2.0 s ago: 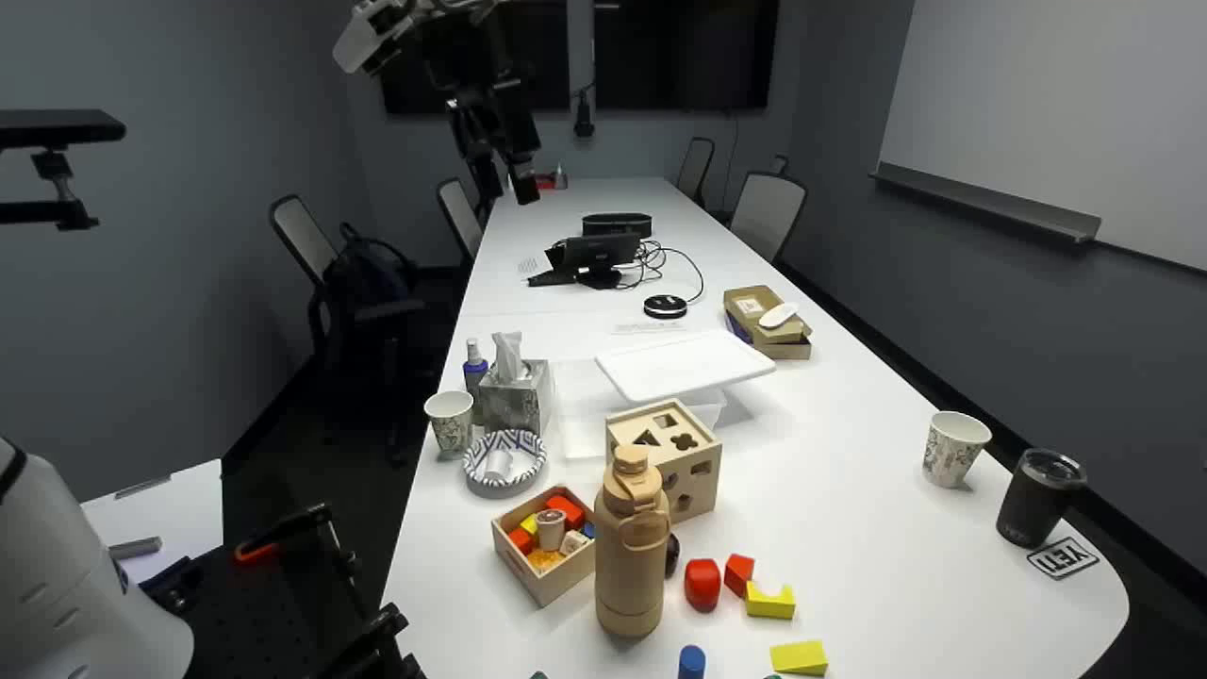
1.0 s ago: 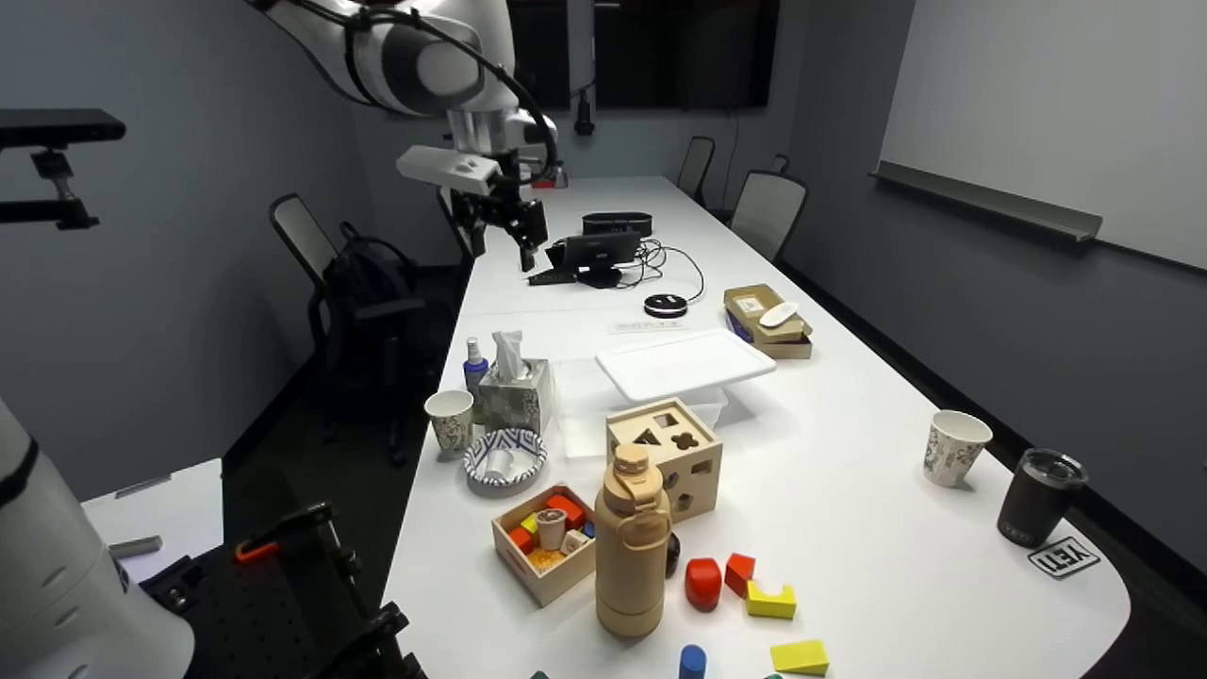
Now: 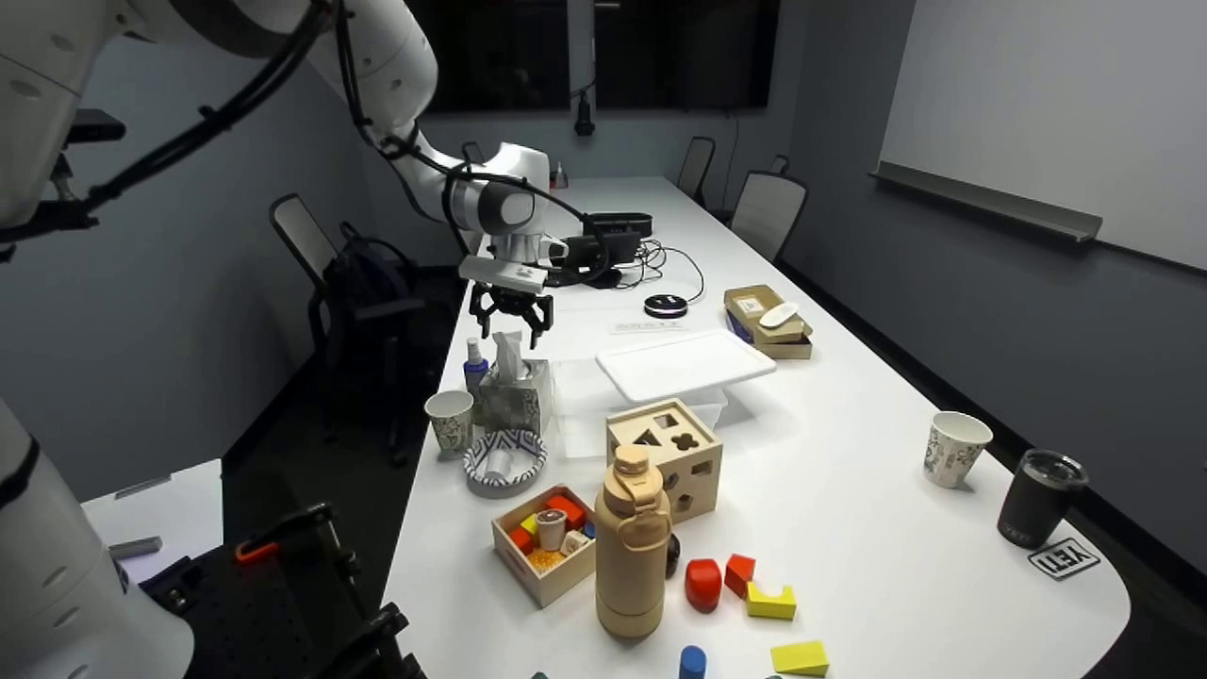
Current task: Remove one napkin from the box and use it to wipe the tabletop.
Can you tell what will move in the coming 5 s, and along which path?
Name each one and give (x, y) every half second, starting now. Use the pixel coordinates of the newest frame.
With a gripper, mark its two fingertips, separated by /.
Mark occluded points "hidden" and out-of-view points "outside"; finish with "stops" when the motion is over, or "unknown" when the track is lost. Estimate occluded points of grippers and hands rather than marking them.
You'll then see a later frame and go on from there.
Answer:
white paper napkin: (507, 356) (507, 356) (507, 356) (507, 356) (506, 342) (504, 324) (491, 295) (476, 344) (461, 423) (459, 494) (470, 525)
gripper: (532, 347)/(488, 338) (524, 358)/(497, 353) (506, 359)/(505, 359) (495, 350)/(494, 350) (495, 321)/(494, 321) (491, 290)/(490, 290) (475, 252)/(474, 252) (466, 258)/(465, 258) (450, 362)/(449, 361) (446, 451)/(445, 451) (482, 480)/(481, 479)

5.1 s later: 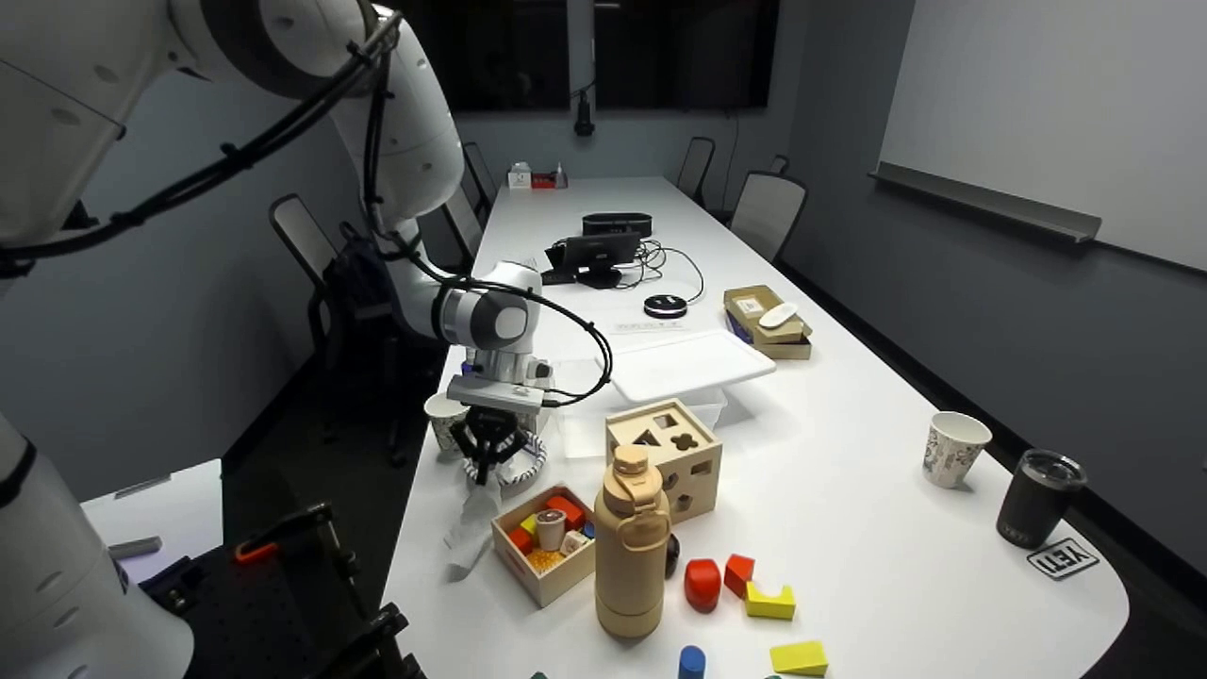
white paper napkin: (471, 528) (466, 535) (458, 521) (456, 523) (458, 551) (461, 557) (439, 538) (430, 521) (443, 521) (442, 514) (426, 461)
blue-patterned paper bowl: (504, 460) (504, 460) (504, 460) (504, 460) (504, 460) (504, 460) (505, 466) (505, 477) (511, 479) stops
gripper: (483, 482)/(483, 482) (467, 499)/(466, 499) (451, 488)/(450, 488) (448, 485)/(447, 485) (460, 504)/(459, 504) (489, 509)/(488, 509) (456, 499)/(455, 499) (444, 483)/(443, 483) (460, 483)/(459, 483) (461, 485)/(460, 485) (431, 395)/(430, 395)

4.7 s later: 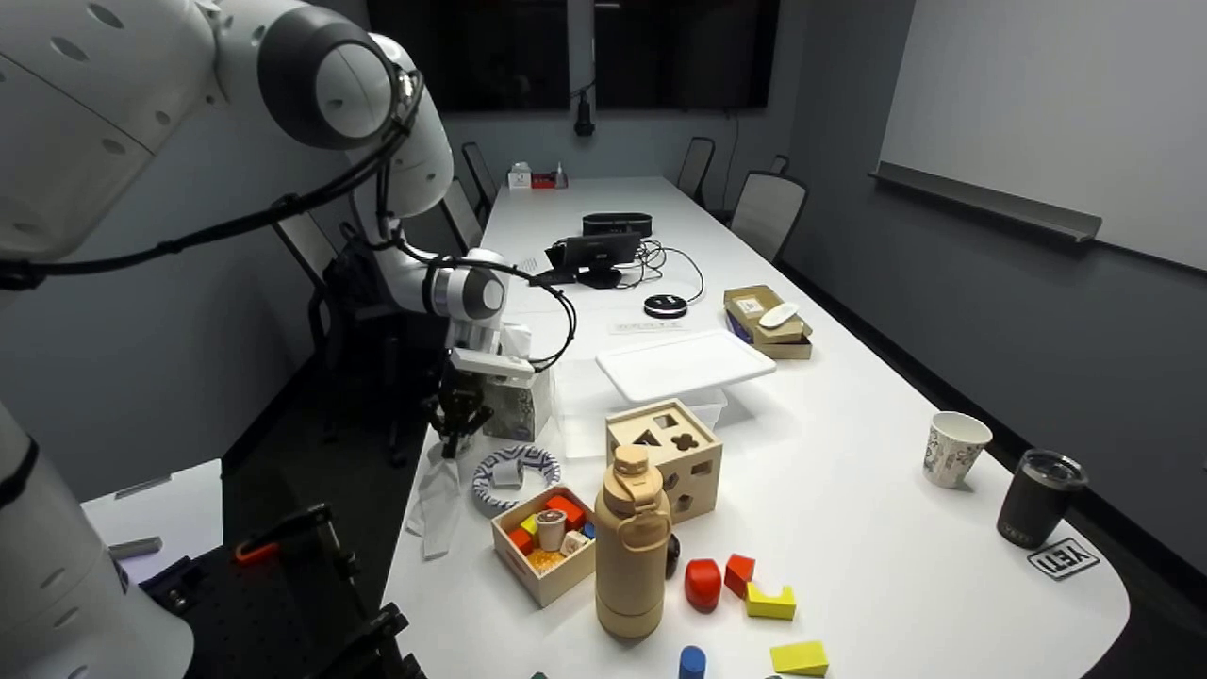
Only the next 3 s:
white paper napkin: (436, 504) (418, 423) (400, 343) (451, 341) (479, 341) (495, 338) (512, 344)
gripper: (450, 457)/(449, 457) (406, 343)/(405, 343) (389, 293)/(388, 293) (449, 312)/(448, 312) (477, 317)/(476, 318) (494, 313)/(477, 316) (493, 290)/(452, 291)

